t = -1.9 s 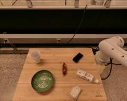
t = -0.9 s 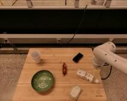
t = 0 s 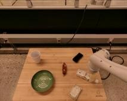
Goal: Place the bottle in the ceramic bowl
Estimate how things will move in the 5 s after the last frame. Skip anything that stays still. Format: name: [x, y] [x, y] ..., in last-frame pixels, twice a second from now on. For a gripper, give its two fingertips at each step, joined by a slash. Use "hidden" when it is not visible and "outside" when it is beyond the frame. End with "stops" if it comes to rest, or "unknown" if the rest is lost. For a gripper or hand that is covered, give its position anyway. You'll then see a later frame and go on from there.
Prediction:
robot's right gripper: [90, 81]/[86, 67] [90, 83]/[85, 69] [90, 83]/[85, 70] [90, 84]/[85, 70] [90, 84]/[85, 71] [90, 84]/[85, 71] [90, 85]/[85, 71] [90, 85]/[84, 72] stops

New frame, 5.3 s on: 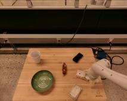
clear plastic bottle with white label: [87, 77] [87, 77] [87, 77] [87, 78] [87, 79] [87, 79] [84, 79] [80, 78] [73, 78] [66, 78] [60, 79]
robot's right gripper: [90, 86]/[84, 72] [90, 86]/[84, 73] [89, 87]/[83, 73] [89, 87]/[83, 74] [86, 84]/[83, 77] [84, 82]/[83, 79] [82, 80]/[82, 79] [77, 79]/[77, 78] [73, 78]/[72, 77] [65, 78]/[65, 77] [58, 79]/[58, 78]

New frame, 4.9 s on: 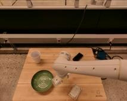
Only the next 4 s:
clear plastic bottle with white label: [61, 79] [56, 79] [52, 78] [50, 77] [49, 76] [48, 76] [47, 75] [45, 75] [43, 79]
robot's right gripper: [60, 79]/[59, 78] [56, 79]/[55, 78] [52, 79]/[52, 78] [50, 78]/[49, 78] [48, 78]/[47, 77] [49, 79]/[44, 75] [50, 79]/[43, 74] [52, 80]/[40, 73] [52, 79]/[40, 72]

